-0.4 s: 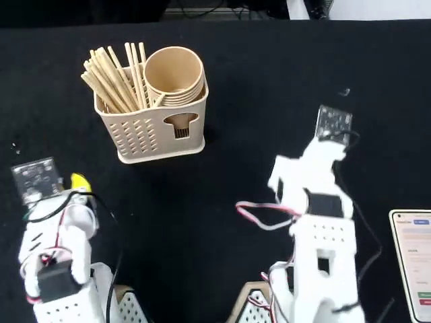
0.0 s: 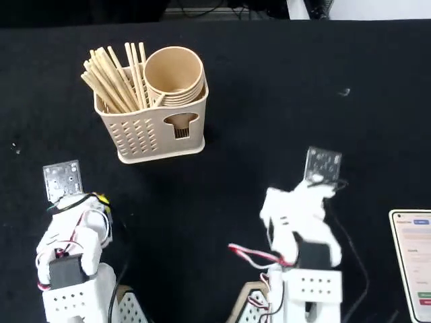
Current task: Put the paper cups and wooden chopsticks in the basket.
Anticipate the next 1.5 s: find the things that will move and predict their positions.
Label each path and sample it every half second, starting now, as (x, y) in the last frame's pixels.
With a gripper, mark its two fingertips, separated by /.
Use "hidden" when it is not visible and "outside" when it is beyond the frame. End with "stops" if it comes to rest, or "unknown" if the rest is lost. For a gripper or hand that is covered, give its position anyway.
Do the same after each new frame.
left gripper: (96, 195)/(91, 198) (102, 213)/(97, 215) (104, 216)/(98, 218) (104, 216)/(98, 218)
right gripper: (304, 201)/(298, 200) (298, 217)/(292, 216) stops

